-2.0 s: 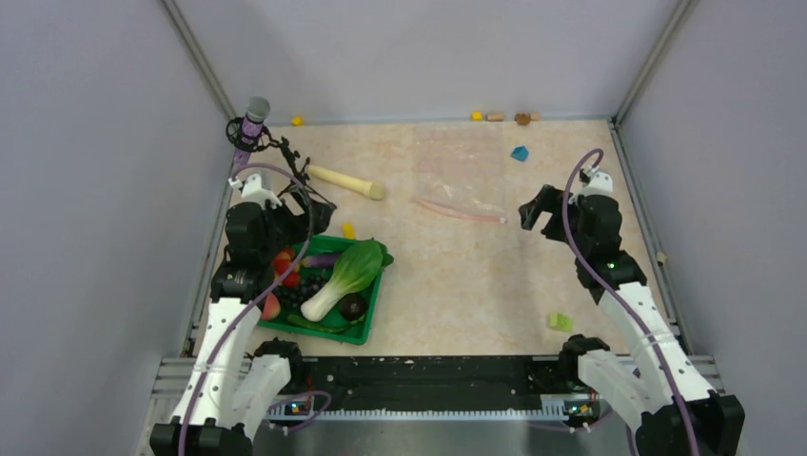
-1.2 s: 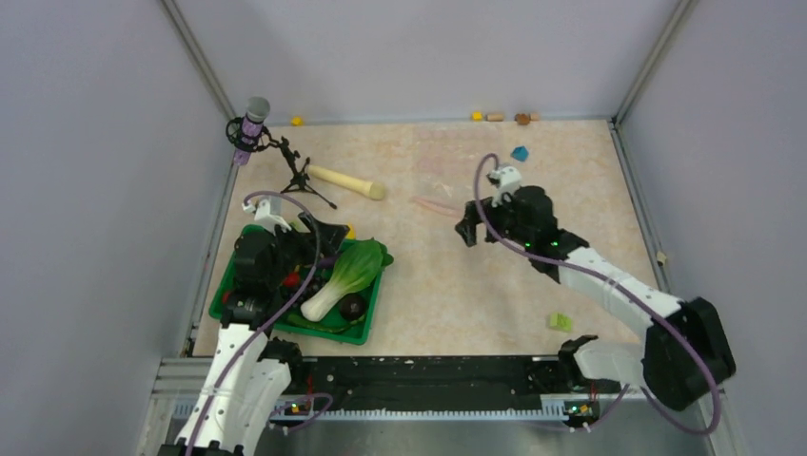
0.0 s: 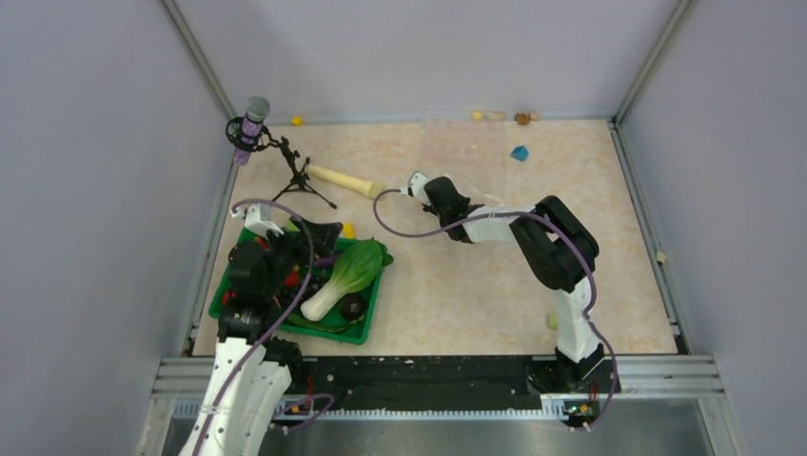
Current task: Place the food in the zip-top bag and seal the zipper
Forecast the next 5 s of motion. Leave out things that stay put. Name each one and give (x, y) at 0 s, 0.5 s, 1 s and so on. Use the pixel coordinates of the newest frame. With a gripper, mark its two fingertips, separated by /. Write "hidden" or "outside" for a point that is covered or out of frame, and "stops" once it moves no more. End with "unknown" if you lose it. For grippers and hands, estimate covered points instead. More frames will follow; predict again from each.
clear zip-top bag: (464, 160) (468, 160) (488, 218) (488, 234) (484, 240) (484, 244) (487, 247) (487, 249) (485, 250) (477, 244) (484, 243)
small blue block: (520, 154) (520, 154) (532, 164) stops
robot's left gripper: (315, 230)/(340, 223) (315, 234)/(340, 225) (358, 245)/(383, 245) (421, 249)/(448, 257) (436, 251)/(458, 258) (449, 255)/(460, 259) (459, 257)/(459, 257) (454, 262)/(454, 262) (454, 262)/(454, 262) (453, 260)/(453, 260) (446, 257)/(446, 257)
robot's right gripper: (454, 203)/(457, 198) (456, 204)/(456, 204) (461, 253)/(461, 253) (459, 263)/(459, 263) (458, 276)/(458, 276) (458, 278)/(458, 278) (458, 277)/(458, 277) (464, 275)/(474, 269) (462, 271)/(475, 267) (456, 266)/(465, 264) (468, 258)/(468, 258)

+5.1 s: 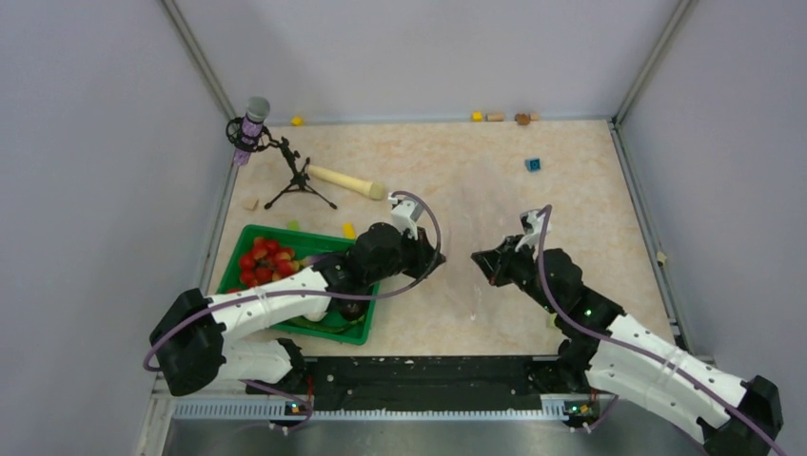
clear zip-top bag: (485, 243) (493, 239) (494, 238) (493, 235) (491, 240) (488, 254) (484, 260) stops
robot's left gripper: (443, 257)/(445, 257) (440, 254)/(467, 265) (449, 245)/(453, 246) (434, 241)/(434, 241) (418, 243)/(441, 246) (415, 245)/(450, 253) (362, 264)/(399, 272) (357, 267)/(393, 277) (347, 261)/(383, 268) (344, 260)/(367, 259) (349, 263)/(365, 263)
robot's right gripper: (474, 253)/(474, 253) (475, 250)/(475, 250) (482, 251)/(482, 251) (520, 251)/(520, 251) (501, 251)/(501, 251) (492, 254)/(492, 254) (488, 259)/(488, 259) (480, 267)/(480, 267) stops

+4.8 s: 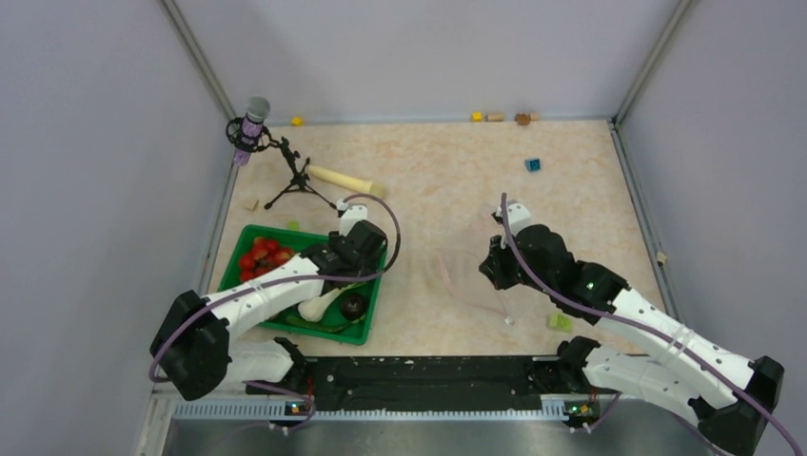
clear zip-top bag: (480, 265) (481, 264) (482, 263) (482, 263) (482, 263) (476, 261) (464, 257) (463, 258) (467, 261) (461, 258) (453, 254)
green and white bok choy: (344, 277) (341, 276) (335, 274) (331, 242) (352, 211) (404, 203) (416, 212) (422, 224) (430, 236) (439, 243) (437, 249)
robot's left gripper: (347, 262)/(367, 261) (356, 264)/(357, 264) (339, 254)/(339, 254) (321, 236)/(321, 236) (350, 204)/(350, 204) (402, 206)/(402, 206) (410, 213)/(410, 213) (415, 221)/(415, 221) (426, 235)/(426, 235) (430, 239)/(434, 241) (413, 236)/(438, 244)
robot's right gripper: (481, 265)/(481, 265) (483, 265)/(483, 265) (484, 263)/(484, 263) (484, 264)/(484, 264) (484, 262)/(484, 262) (478, 255)/(478, 255) (456, 241)/(456, 241) (451, 228)/(451, 228) (452, 221)/(452, 221) (455, 217)/(455, 217) (461, 223)/(461, 223)

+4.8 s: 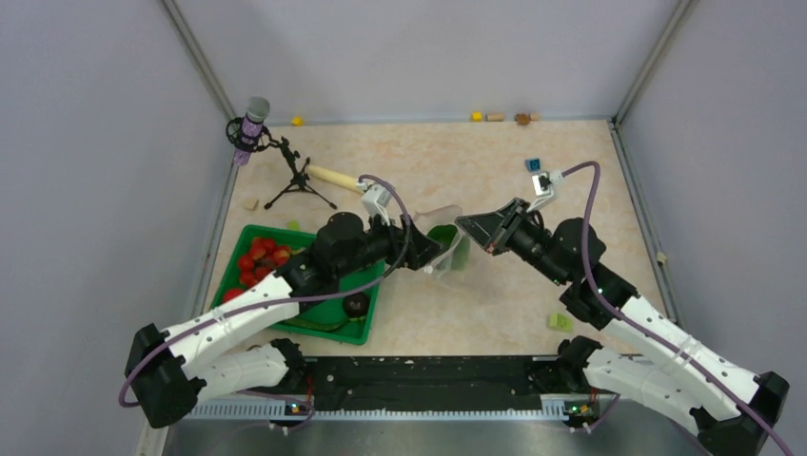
clear zip-top bag: (455, 252) (448, 258) (451, 269) (456, 267) (461, 265) (463, 263) (465, 260) (470, 248) (512, 228) (522, 245) (495, 260)
green and white bok choy: (445, 247) (419, 254) (435, 279) (443, 275) (451, 271) (451, 267) (452, 267) (462, 246) (506, 245) (518, 261) (497, 278)
robot's left gripper: (422, 239)/(444, 246) (393, 248)/(421, 251) (357, 277)/(387, 272) (384, 283)/(407, 281) (408, 286)/(428, 287) (422, 289)/(439, 291) (431, 279)/(437, 280) (440, 259)/(440, 259) (484, 192)/(484, 192) (505, 198)/(508, 198) (418, 254)/(451, 260)
robot's right gripper: (459, 217)/(459, 217) (460, 239)/(460, 239) (452, 255)/(452, 255) (451, 253)/(451, 253) (455, 244)/(455, 244) (458, 242)/(458, 242) (461, 241)/(461, 241) (482, 232)/(482, 232) (545, 207)/(545, 207) (554, 205)/(554, 205) (472, 261)/(472, 261)

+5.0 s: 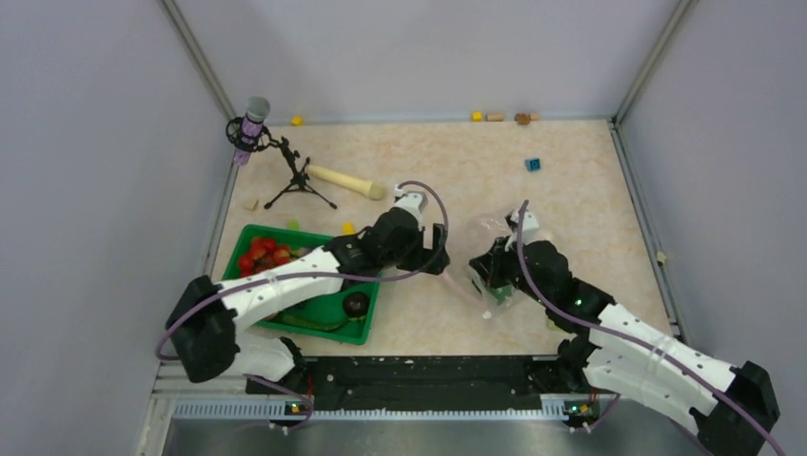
clear zip-top bag: (492, 261) (487, 256) (486, 256) (485, 256) (485, 256) (486, 255) (491, 253) (497, 254) (502, 254) stops
dark round mangosteen: (356, 304) (356, 304) (356, 304) (356, 304) (356, 304) (365, 295) (416, 283) (435, 271) (453, 259) (472, 248) (495, 243)
robot's left gripper: (415, 254)/(448, 260) (348, 276)/(383, 269) (325, 296)/(359, 283) (333, 306)/(363, 295) (340, 306)/(362, 297) (351, 287)/(373, 281) (415, 275)/(433, 280) (444, 258)/(462, 262) (454, 251)/(473, 250) (468, 246)/(487, 242) (461, 253)/(491, 249)

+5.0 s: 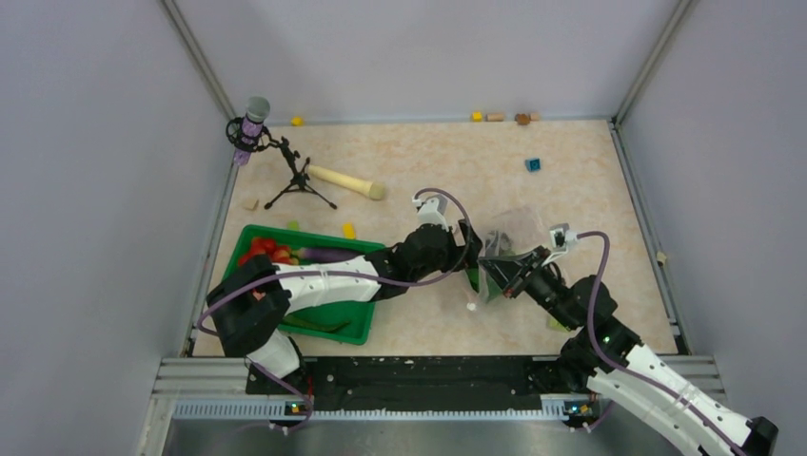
dark round mangosteen: (497, 243) (504, 241) (511, 239) (517, 237) stops
robot's left gripper: (461, 253)/(491, 250) (452, 255)/(482, 257) (389, 265)/(423, 263) (313, 273)/(345, 254) (264, 262)/(288, 232) (250, 265)/(271, 239) (253, 268)/(269, 248) (254, 268)/(265, 253) (259, 264)/(262, 260) (260, 262)/(262, 259) (256, 255)/(257, 252)

